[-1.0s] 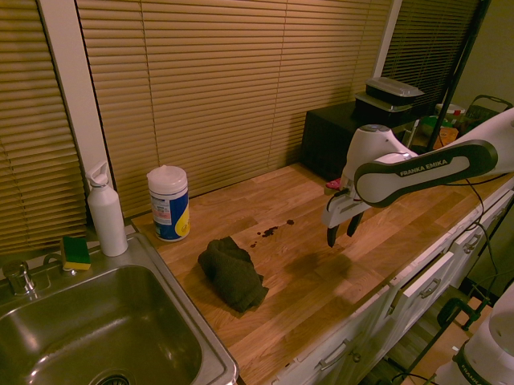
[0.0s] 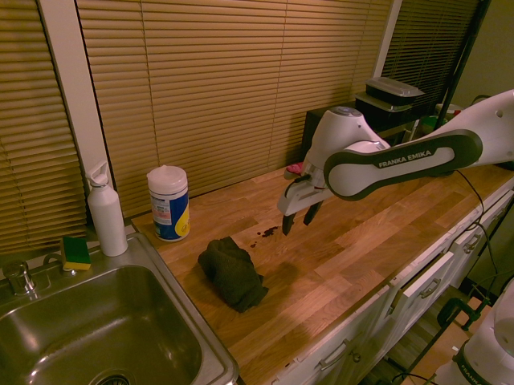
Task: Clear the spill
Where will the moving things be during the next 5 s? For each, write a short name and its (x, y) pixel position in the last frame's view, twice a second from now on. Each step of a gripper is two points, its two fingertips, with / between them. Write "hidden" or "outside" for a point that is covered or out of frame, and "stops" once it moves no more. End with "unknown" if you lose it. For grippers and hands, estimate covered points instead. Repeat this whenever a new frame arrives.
dark green towel: (233, 274) (233, 274) (233, 274) (233, 274) (233, 274) (235, 275) (238, 271) (243, 258) (256, 245) (275, 232) (297, 221)
gripper: (308, 222)/(289, 231) (273, 217)/(252, 228) (236, 235)/(213, 250) (230, 246)/(207, 261) (233, 249)/(211, 265) (232, 252)/(216, 263) (234, 250)/(224, 256) (242, 239)/(238, 241) (258, 226)/(254, 228) (281, 216)/(277, 217) (302, 208)/(298, 209)

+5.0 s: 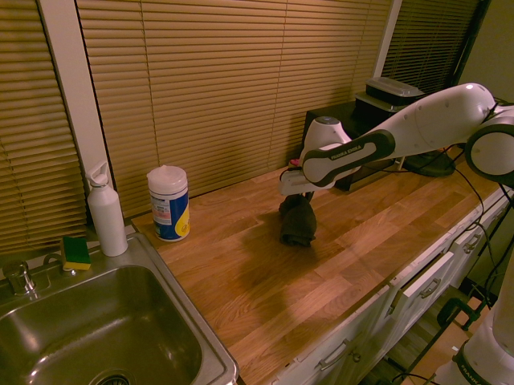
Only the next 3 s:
dark green towel: (297, 221) (289, 232) (282, 243) (273, 255) (252, 272) (243, 280) (241, 282)
gripper: (302, 208)/(298, 209) (297, 212)/(293, 213) (280, 228)/(277, 229) (262, 248)/(258, 250) (237, 265)/(233, 268) (224, 272)/(219, 275) (223, 272)/(215, 278)

